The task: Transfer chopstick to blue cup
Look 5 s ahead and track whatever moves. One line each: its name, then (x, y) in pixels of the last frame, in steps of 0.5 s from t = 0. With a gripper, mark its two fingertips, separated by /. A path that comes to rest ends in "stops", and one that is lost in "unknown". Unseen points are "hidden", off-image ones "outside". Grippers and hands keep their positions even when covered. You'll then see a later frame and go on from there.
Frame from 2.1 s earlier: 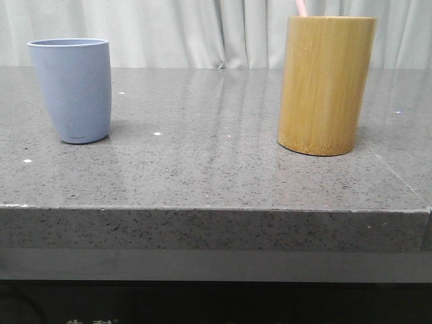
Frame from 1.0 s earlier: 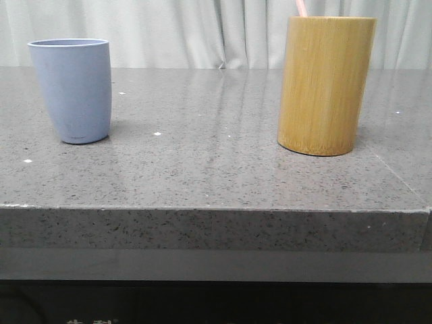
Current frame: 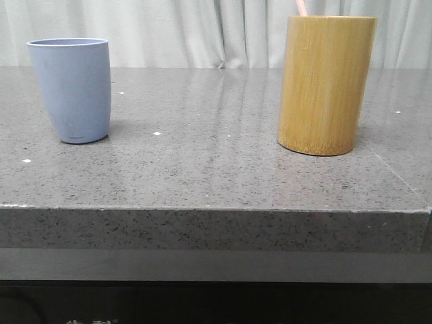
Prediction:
blue cup: (74, 90) (74, 90) (74, 90) (74, 90) (74, 90) (74, 90) (75, 87) (116, 57) (187, 71) (214, 97) (218, 97)
black gripper: outside outside outside outside outside outside (83, 81)/(126, 84) (139, 45)/(152, 43) (211, 59)/(223, 57) (221, 47)/(260, 51) outside

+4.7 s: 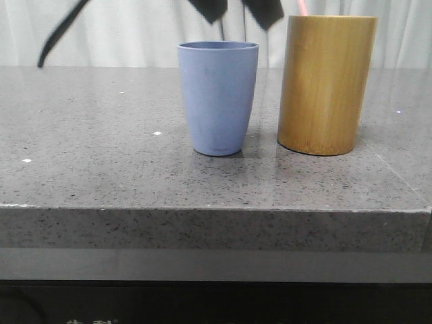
pink chopstick: (311, 45) (311, 45) (311, 45) (311, 45) (311, 45) (311, 45) (311, 45) hidden hidden (217, 35) (212, 38)

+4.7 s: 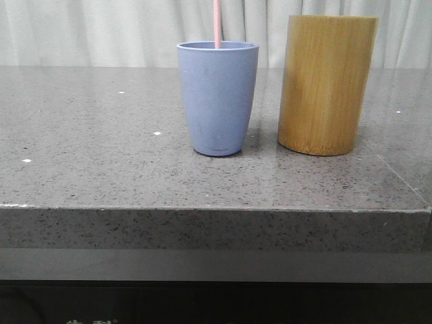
pink chopstick: (217, 35) (209, 40) (200, 46) stops

